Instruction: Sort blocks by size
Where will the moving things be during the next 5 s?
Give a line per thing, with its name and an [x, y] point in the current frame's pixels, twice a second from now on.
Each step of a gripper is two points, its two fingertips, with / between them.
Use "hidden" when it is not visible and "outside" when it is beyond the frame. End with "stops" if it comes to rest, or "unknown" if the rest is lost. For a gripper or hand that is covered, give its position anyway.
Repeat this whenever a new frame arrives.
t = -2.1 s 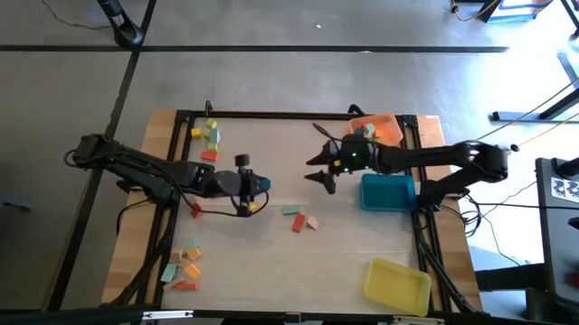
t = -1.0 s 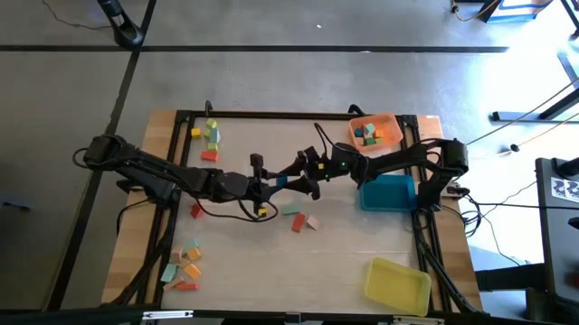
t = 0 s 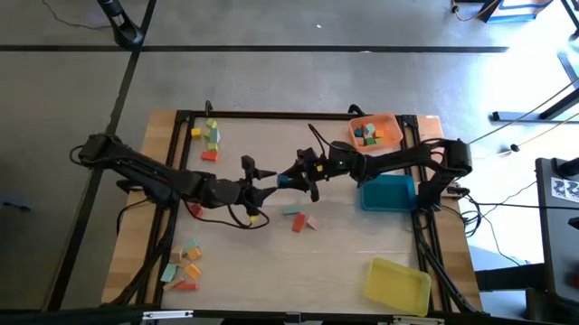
blue cube: [283, 180] [322, 144] hidden hidden hidden hidden hidden hidden hidden hidden hidden
robot's left gripper: [276, 173]/[277, 186] [251, 178]/[253, 191] [249, 178]/[251, 190] [249, 178]/[251, 190] [241, 188]/[244, 201] [209, 186]/[216, 196] [195, 188]/[204, 197] [193, 188]/[197, 199] [202, 200]/[204, 209] [196, 196]/[200, 204] [189, 201]/[196, 212]
robot's right gripper: [280, 185]/[278, 179] [306, 148]/[308, 142] [357, 124]/[363, 121] [359, 135]/[366, 131] [353, 134]/[365, 125] [334, 148]/[344, 136] [336, 153]/[346, 141] [333, 152]/[342, 140] stops

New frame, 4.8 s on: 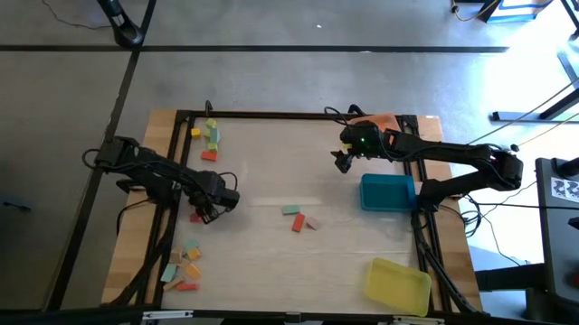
plain wooden cube: hidden hidden hidden [259, 181] [270, 184] [283, 187] [288, 188] [290, 187] [298, 179] [323, 154] hidden
robot's left gripper: [191, 196]/[198, 207] [191, 203]/[195, 212] [197, 197]/[199, 203] [242, 176]/[243, 182] [280, 178]/[280, 185] [287, 183]/[287, 190] [294, 186]/[293, 193] [295, 185]/[294, 193] [280, 177]/[282, 189] [242, 171]/[246, 184] [237, 169]/[242, 180]
robot's right gripper: [332, 152]/[341, 140] [331, 152]/[340, 140] [331, 155]/[339, 142] [315, 170]/[318, 157] [296, 188]/[295, 175] [287, 191]/[285, 176] [287, 195]/[283, 178] [286, 192]/[284, 185] [290, 187]/[288, 180] [329, 146]/[333, 139] [359, 127]/[365, 123]

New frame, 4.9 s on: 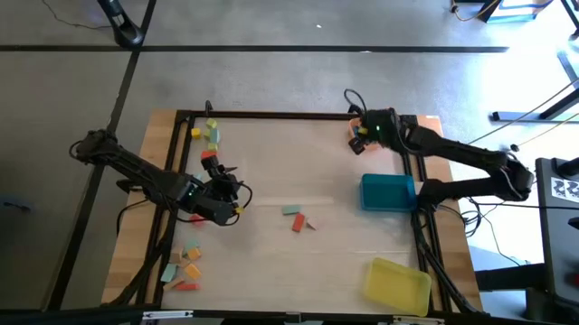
orange cube: [194, 254] [194, 254] [194, 254] [194, 254] hidden hidden hidden hidden hidden hidden [271, 215]
robot's left gripper: [237, 168]/[243, 180] [236, 170]/[241, 181] [236, 173]/[241, 185] [231, 202]/[234, 214] [210, 231]/[214, 242] [194, 246]/[200, 256] [191, 247]/[197, 258] [192, 249]/[196, 257] [201, 246]/[203, 252] [235, 222]/[236, 229] [267, 214]/[267, 222]
robot's right gripper: [357, 128]/[363, 123] [362, 131]/[368, 127] [360, 135]/[371, 129] [340, 147]/[352, 134] [328, 158]/[338, 144] [328, 159]/[338, 145] [328, 159]/[338, 145] [328, 159]/[338, 145] [328, 161]/[337, 146] [309, 183]/[311, 164] [306, 191]/[306, 171]

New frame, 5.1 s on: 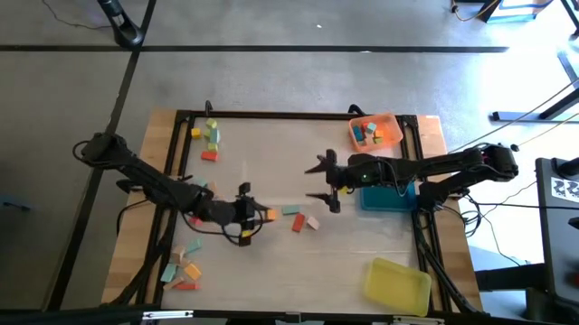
orange cube: [271, 215] [277, 203] [280, 199] [280, 200] [281, 200] [314, 166] hidden hidden hidden hidden [375, 134]
robot's left gripper: [271, 212]/[271, 219] [279, 202]/[279, 209] [280, 199]/[280, 206] [281, 199]/[281, 206] [279, 193]/[279, 205] [248, 179]/[252, 190] [245, 179]/[251, 190] [245, 180]/[251, 190] [245, 180]/[251, 190] [237, 187]/[242, 198] [224, 219]/[228, 230]
robot's right gripper: [306, 196]/[305, 175] [291, 212]/[288, 192] [281, 210]/[282, 193] [274, 204]/[274, 195] [276, 200]/[276, 193] [309, 166]/[311, 158] [355, 128]/[360, 122] [363, 130]/[369, 127] [362, 132]/[372, 126] [336, 158]/[346, 146] [324, 184]/[330, 168]

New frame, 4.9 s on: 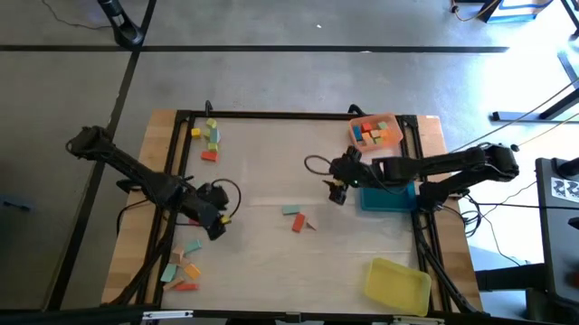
yellow-green cube: [213, 147] [213, 147] hidden hidden hidden hidden hidden hidden [263, 160] [281, 169] [282, 169]
light blue block: [214, 135] [214, 135] hidden hidden hidden hidden hidden hidden [232, 122] stops
robot's left gripper: [227, 210]/[231, 221] [211, 238]/[215, 250] [211, 204]/[218, 214] [214, 162]/[223, 171] [209, 142]/[220, 146] [209, 145]/[220, 148] [214, 144]/[220, 145] [241, 147]/[245, 151] [268, 159]/[269, 164] [284, 171]/[284, 177] [286, 173]/[287, 179]
robot's right gripper: [324, 180]/[331, 164] [324, 185]/[330, 169] [322, 185]/[328, 168] [320, 188]/[326, 172] [317, 189]/[322, 173] [314, 188]/[319, 172] [312, 188]/[317, 172] [310, 184]/[314, 167] [288, 180]/[292, 162] [278, 177]/[283, 159] [278, 176]/[281, 166]

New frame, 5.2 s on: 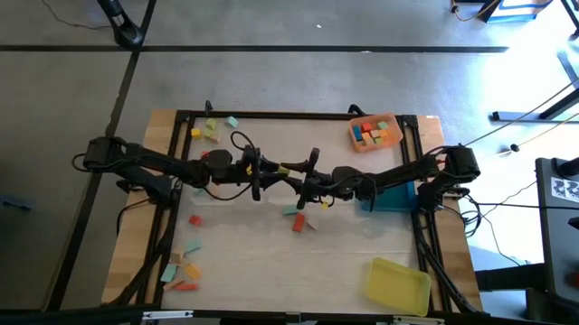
yellow-green cube: [282, 170] [303, 156] [324, 143] hidden hidden hidden hidden hidden [370, 132] stops
robot's left gripper: [286, 170]/[287, 177] [280, 166]/[281, 178] [255, 158]/[260, 169] [253, 159]/[259, 169] [253, 159]/[258, 169] [251, 153]/[257, 163] [219, 135]/[230, 140] [213, 135]/[223, 140] [214, 137]/[225, 142] [228, 151]/[237, 158] [221, 149]/[231, 155]
robot's right gripper: [279, 175]/[281, 167] [286, 171]/[288, 163] [317, 148]/[321, 141] [351, 133]/[355, 126] [366, 125]/[373, 121] [354, 133]/[366, 125] [321, 156]/[328, 141] [319, 164]/[325, 148] stops

